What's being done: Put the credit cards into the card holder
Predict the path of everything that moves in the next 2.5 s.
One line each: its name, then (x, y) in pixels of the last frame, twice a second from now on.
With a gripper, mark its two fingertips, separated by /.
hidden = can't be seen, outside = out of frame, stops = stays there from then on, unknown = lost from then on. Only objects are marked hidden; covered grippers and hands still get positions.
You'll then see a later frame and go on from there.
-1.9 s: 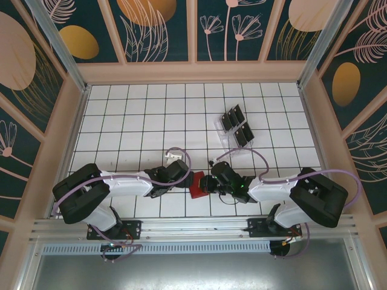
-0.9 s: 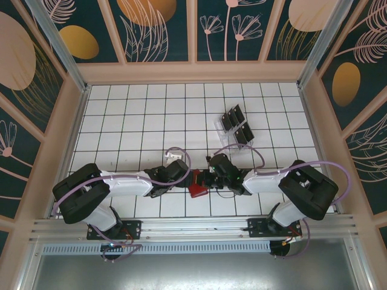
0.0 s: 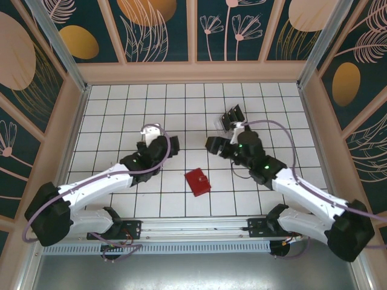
robot's left gripper: (149, 141)/(172, 138) (100, 136)/(123, 127) (99, 138)/(121, 131) (102, 132)/(124, 128) stops
robot's right gripper: (207, 140)/(218, 143) (267, 118)/(287, 128) (277, 133)/(297, 143) (266, 134)/(286, 140) (266, 129)/(287, 135) (266, 129)/(286, 134)

